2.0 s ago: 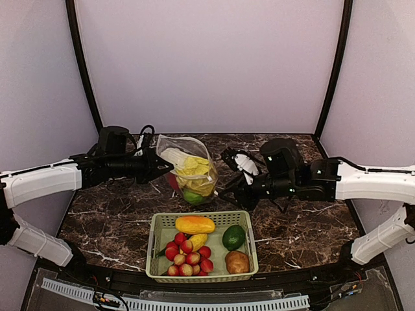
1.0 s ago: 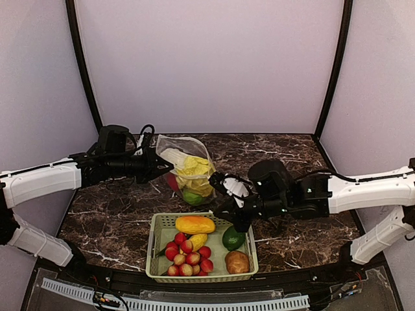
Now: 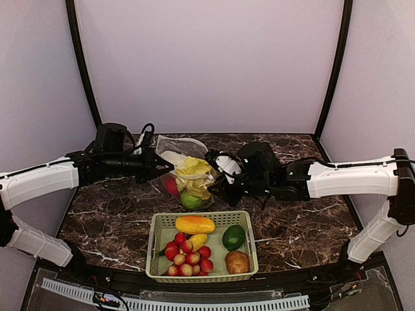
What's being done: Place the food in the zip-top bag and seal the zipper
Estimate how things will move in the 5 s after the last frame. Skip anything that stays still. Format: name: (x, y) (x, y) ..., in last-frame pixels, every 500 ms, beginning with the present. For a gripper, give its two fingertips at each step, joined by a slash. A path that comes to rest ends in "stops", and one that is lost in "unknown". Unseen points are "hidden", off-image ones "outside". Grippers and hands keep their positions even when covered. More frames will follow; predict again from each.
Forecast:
clear zip-top bag: (184, 172) (184, 172) (193, 176) (201, 179) (205, 181) (206, 182) (204, 184) (202, 185) stops
napa cabbage: (187, 173) (188, 173) (194, 175) (202, 178) (205, 180) (207, 181) (205, 183) (203, 185) stops
red apple: (173, 185) (173, 185) (183, 191) (196, 197) (197, 198) (197, 198) (199, 199) (200, 199) (202, 201) stops
light green round fruit: (191, 200) (192, 200) (203, 202) (217, 204) (218, 204) (218, 204) (220, 203) (222, 203) (224, 200) stops
left gripper: (174, 167)/(174, 168) (175, 167)/(175, 169) (173, 151)/(173, 153) (172, 134)/(173, 141) (200, 146)/(205, 169) (217, 158)/(219, 176) (219, 164)/(220, 176) (221, 169)/(221, 175) (221, 172)/(221, 175) (218, 171)/(218, 174) (216, 171)/(215, 173)
right gripper: (208, 187)/(209, 190) (211, 181)/(211, 184) (214, 175)/(215, 178) (218, 175)/(219, 177) (220, 177)/(220, 180) (219, 178)/(220, 180) (220, 178)/(220, 180) (220, 178)/(221, 180) (221, 177)/(222, 179) (223, 175)/(224, 178) (225, 173)/(226, 176)

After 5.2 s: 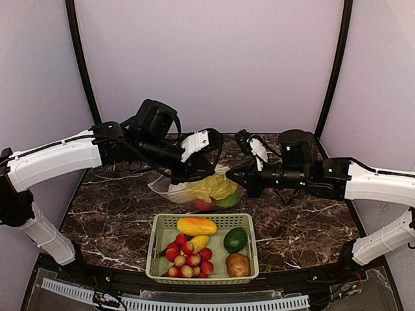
left gripper: (215, 170)/(214, 173) (211, 172)/(211, 175) (208, 174)/(207, 176) (204, 175)/(203, 178) (202, 174)/(201, 176) (190, 173)/(189, 176) (183, 167)/(183, 170) (188, 170)/(185, 178) (194, 170)/(190, 183) (198, 170)/(194, 184) (197, 169)/(195, 178)
right gripper: (226, 172)/(226, 175) (222, 172)/(222, 176) (218, 172)/(217, 178) (214, 171)/(212, 179) (212, 173)/(212, 176) (213, 172)/(213, 174) (213, 171)/(213, 174) (213, 170)/(214, 173) (215, 168)/(216, 170) (216, 165)/(217, 168) (217, 165)/(218, 167)

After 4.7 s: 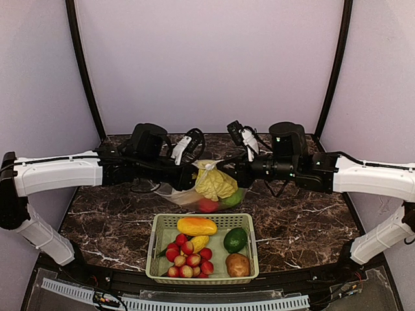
left gripper: (199, 169)/(195, 184) (196, 169)/(195, 174) (199, 168)/(199, 171) (197, 164)/(197, 167) (200, 165)/(199, 168) (204, 168)/(203, 171) (208, 167)/(205, 171) (212, 161)/(210, 164) (214, 160)/(212, 163) (211, 166)/(211, 169) (213, 167)/(212, 170)

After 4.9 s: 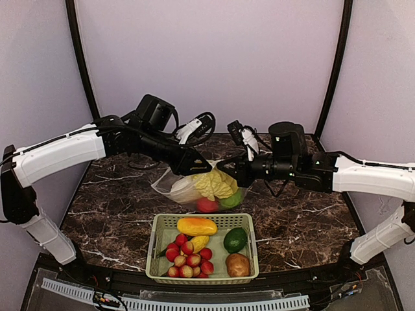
clear zip-top bag: (202, 186) (203, 186) (204, 186) (202, 186) (200, 188) (197, 190) (194, 191) (196, 192) (197, 193) (201, 192) (205, 191)
napa cabbage: (205, 184) (206, 185) (207, 185) (205, 185) (203, 187) (200, 190) (196, 193) (197, 194) (200, 194) (203, 193) (206, 190)
red apple: (207, 203) (208, 204) (208, 205) (206, 204) (203, 204) (201, 205) (198, 205) (199, 205) (200, 205) (203, 205) (205, 205)
left gripper: (212, 167)/(211, 170) (214, 166)/(213, 169) (214, 166)/(214, 169) (211, 166)/(210, 169) (208, 170)/(207, 173) (204, 175)/(203, 178) (200, 179)/(199, 182) (201, 180)/(200, 183) (201, 181)/(200, 184) (195, 183)/(193, 186) (189, 183)/(189, 186)
right gripper: (217, 165)/(217, 167) (219, 165)/(220, 167) (221, 165)/(222, 167) (222, 165)/(222, 167) (219, 164)/(218, 170) (214, 164)/(212, 173) (210, 163)/(207, 176) (206, 172)/(204, 180) (206, 175)/(206, 179) (208, 174)/(209, 177) (209, 173)/(210, 175)

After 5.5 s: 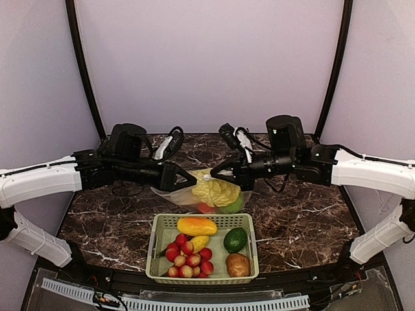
clear zip-top bag: (207, 191) (208, 191) (210, 191) (215, 191) (217, 191) (213, 191) (215, 191) (217, 191) (216, 191) (215, 191) (213, 191)
napa cabbage: (207, 189) (209, 190) (211, 190) (214, 190) stops
red apple: (207, 205) (208, 205) (209, 205) (213, 205) (216, 205) (213, 205) (216, 205) (217, 205) (217, 205) (216, 205) (213, 205)
light green round fruit: (231, 203) (234, 203) (235, 203) (239, 203) stops
left gripper: (196, 180)/(196, 183) (199, 181)/(199, 184) (201, 180)/(202, 186) (205, 178)/(204, 187) (206, 177)/(204, 185) (198, 172)/(197, 176) (212, 170)/(213, 177) (212, 169)/(215, 180) (217, 172)/(217, 178) (219, 174)/(218, 178) (218, 176)/(217, 179)
right gripper: (211, 172)/(211, 174) (211, 172)/(212, 175) (211, 172)/(212, 175) (212, 172)/(213, 175) (213, 171)/(214, 174) (216, 170)/(217, 173) (219, 170)/(219, 172) stops

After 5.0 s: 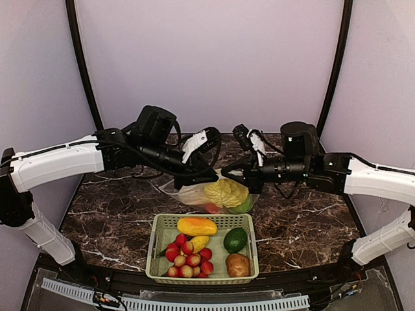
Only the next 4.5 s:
clear zip-top bag: (213, 191) (213, 191) (210, 191) (209, 190) (209, 190) (210, 189) (214, 186) (216, 185) (219, 185) (221, 184)
napa cabbage: (215, 192) (215, 192) (212, 190) (211, 189) (211, 188) (212, 186) (215, 181) (218, 179) (220, 178) (222, 177)
left gripper: (218, 176)/(217, 179) (218, 176)/(217, 179) (213, 176)/(213, 178) (207, 176)/(206, 179) (195, 176)/(194, 178) (184, 173)/(183, 176) (180, 170)/(179, 173) (178, 170)/(177, 172) (176, 169)/(176, 171) (190, 164)/(189, 167)
right gripper: (221, 170)/(222, 173) (222, 170)/(223, 173) (225, 169)/(226, 172) (228, 169)/(228, 172) (231, 169)/(232, 171) (236, 164)/(237, 167) (242, 157)/(243, 160) (246, 156)/(246, 158) (248, 154)/(249, 157) (245, 155)/(246, 157)

